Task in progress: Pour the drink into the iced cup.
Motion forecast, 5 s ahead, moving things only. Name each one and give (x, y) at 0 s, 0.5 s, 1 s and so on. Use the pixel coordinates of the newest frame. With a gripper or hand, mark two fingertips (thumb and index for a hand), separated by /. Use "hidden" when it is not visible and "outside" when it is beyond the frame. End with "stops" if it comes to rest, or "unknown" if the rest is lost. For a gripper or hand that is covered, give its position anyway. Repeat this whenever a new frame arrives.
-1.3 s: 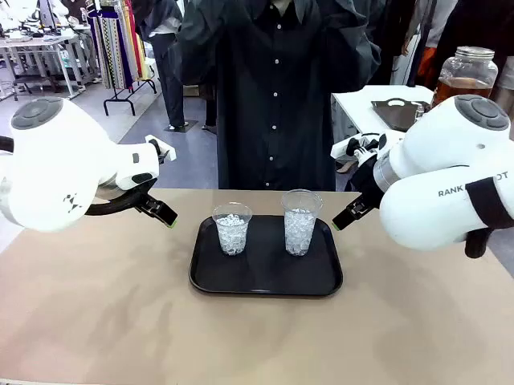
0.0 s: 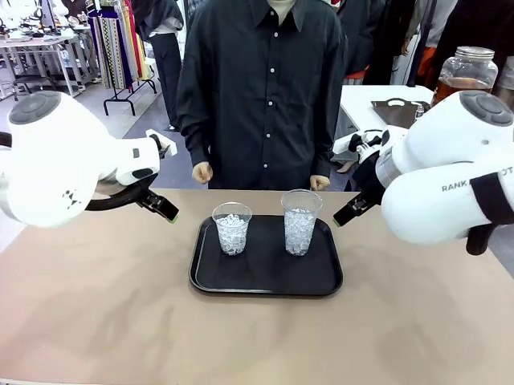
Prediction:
hand on the left: (206, 180)/(202, 181) (204, 184)/(200, 186) (202, 188)/(198, 191) (200, 192)/(196, 197) (207, 191)/(203, 196) (215, 190)/(209, 195) (222, 189)/(216, 195) (225, 188)/(220, 192) (231, 187)/(226, 190) (238, 188)/(232, 191) (236, 180)/(232, 185)
hand on the right: (313, 187)/(318, 188) (309, 187)/(314, 189) (306, 186)/(311, 189) (302, 186)/(307, 189) (304, 186)/(308, 189) (305, 187)/(310, 189) (307, 187)/(312, 189) (316, 187)/(322, 189) (329, 168)/(337, 171) (284, 127)/(286, 135) (260, 176)/(244, 196)
robot's left gripper: (173, 219)/(146, 204) (177, 180)/(147, 171) (172, 147)/(148, 161) (167, 151)/(148, 170) (162, 144)/(145, 166) (134, 130)/(132, 164) (144, 139)/(145, 172) (145, 129)/(148, 164) stops
robot's right gripper: (362, 203)/(334, 222) (368, 176)/(339, 183) (373, 163)/(357, 147) (371, 174)/(360, 154) (373, 176)/(362, 153) (371, 177)/(368, 140) (375, 178)/(380, 137) stops

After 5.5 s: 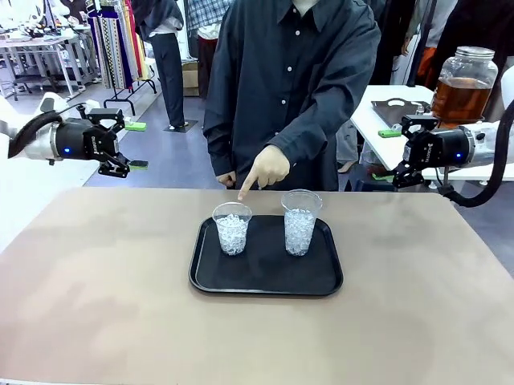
hand on the left: (234, 180)/(230, 185) (229, 182)/(225, 185) (224, 187)/(219, 190) (221, 188)/(216, 192) stops
robot's left gripper: (145, 129)/(148, 164) (144, 138)/(148, 164) (145, 159)/(151, 168) (144, 161)/(151, 169) (151, 189)/(159, 171) (161, 201)/(167, 178) (160, 200)/(166, 176) (167, 208)/(174, 186) (183, 215)/(189, 193) (197, 222)/(203, 201) (205, 228)/(212, 206)

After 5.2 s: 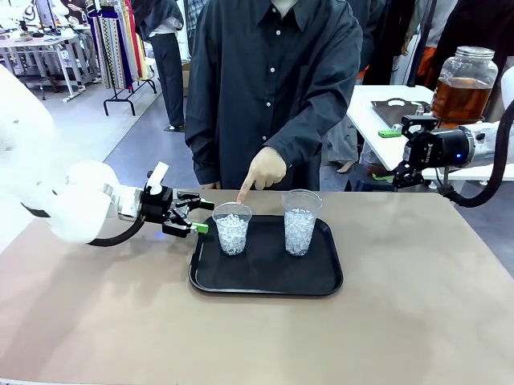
short clear plastic cup with ice: (232, 229) (232, 229) (232, 229) (232, 229) (232, 229) (235, 228) (239, 227) (240, 215) (236, 163) (235, 147) (235, 148)
hand on the right: (255, 181)/(239, 203) (286, 162)/(277, 178) (306, 176)/(305, 185) (316, 190)/(321, 193) (315, 189)/(321, 193) (316, 189)/(321, 193) outside outside (320, 188)/(323, 191) (307, 167)/(311, 179) (283, 123)/(284, 137)
robot's left gripper: (209, 230)/(216, 209) (213, 235)/(221, 213) (215, 239)/(223, 218) (220, 241)/(228, 219) (229, 242)/(237, 220) (235, 242)/(242, 220) (241, 241)/(247, 224) (243, 233)/(248, 220) (242, 172)/(244, 160) (240, 156)/(242, 144) (241, 159)/(242, 148)

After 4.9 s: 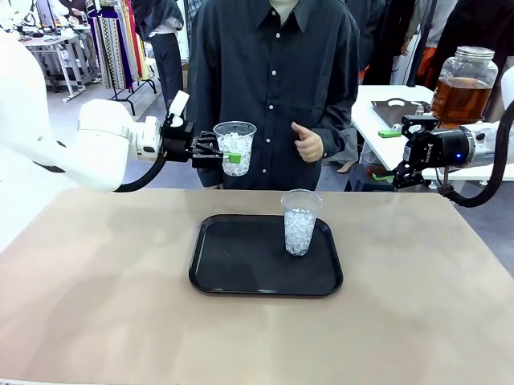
short clear plastic cup with ice: (235, 148) (235, 148) (235, 148) (235, 148) (235, 148) (235, 147) (234, 143) (236, 142) (239, 142) (241, 143) (283, 132)
hand on the left: (222, 191)/(217, 195) (222, 189)/(216, 193) (220, 187)/(217, 191) (227, 187)/(224, 189) (225, 188)/(221, 191) (219, 188)/(216, 190) (216, 187)/(213, 189) (213, 188)/(210, 190) (210, 189)/(206, 192) (207, 190)/(203, 193) (243, 180)/(240, 188)
hand on the right: (292, 124)/(296, 143) (247, 122)/(236, 116) (230, 127)/(229, 138) (226, 128)/(228, 142) (226, 128)/(228, 142) (225, 128)/(227, 141) (225, 124)/(229, 136) (226, 123)/(231, 135) (228, 123)/(234, 135) (230, 123)/(236, 135) (270, 115)/(284, 124)
robot's left gripper: (241, 159)/(242, 148) (241, 159)/(242, 148) (241, 159)/(242, 148) (241, 158)/(242, 147) (241, 158)/(242, 147) (241, 158)/(242, 147) (227, 162)/(230, 146) (191, 178)/(197, 161) (155, 200)/(162, 182) stops

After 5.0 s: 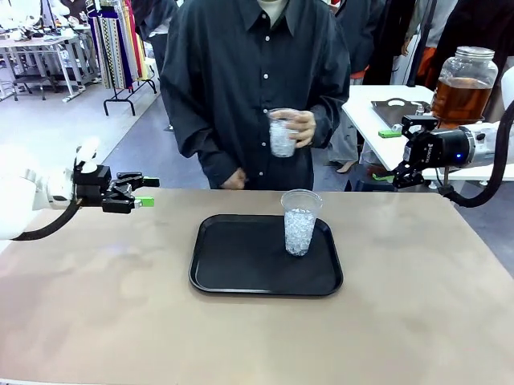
short clear plastic cup with ice: (283, 132) (339, 132) (376, 134) (399, 136) (404, 137) (405, 136) (405, 136) (405, 136) (402, 135) (399, 134) (377, 115)
hand on the left: (243, 180)/(240, 188) (340, 140)/(336, 150) (401, 110)/(398, 119) (432, 95)/(431, 103) (435, 99)/(433, 107) (437, 103)/(434, 111) (438, 103)/(434, 111) (438, 103)/(434, 111) (433, 103)/(430, 111) (428, 103)/(426, 111) (407, 111)/(408, 117)
hand on the right: (270, 115)/(284, 124) (327, 117)/(356, 116) (365, 122)/(390, 121) (387, 127)/(408, 127) (393, 128)/(414, 128) (394, 128)/(414, 128) (394, 127)/(414, 128) (394, 127)/(414, 128) (391, 126)/(412, 126) (389, 124)/(409, 124) (379, 109)/(387, 104)

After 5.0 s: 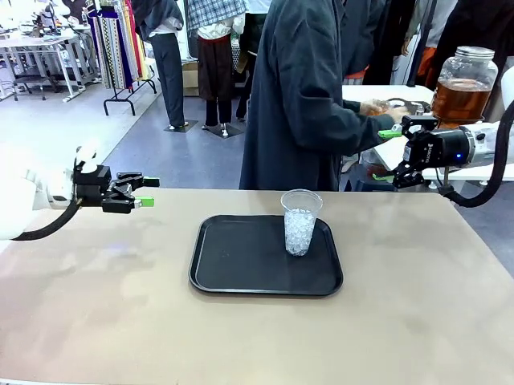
short clear plastic cup with ice: (377, 115) (396, 93) (399, 98) (401, 102) stops
hand on the left: (407, 111)/(408, 117) (369, 147)/(365, 156) (364, 148)/(360, 158) (358, 150)/(354, 161) (348, 156)/(344, 166) (334, 164)/(329, 172) (316, 172)/(310, 178) (267, 182)/(261, 187) (253, 184)/(250, 189) (276, 175)/(282, 191) (288, 171)/(299, 192)
hand on the right: (379, 109)/(387, 104) (399, 91)/(404, 82) (397, 95)/(404, 88) (390, 102)/(397, 98) (362, 124)/(368, 126) (346, 145)/(351, 148) (337, 165)/(343, 166) (318, 185)/(323, 186) (319, 191)/(324, 193) (323, 192)/(329, 196) outside

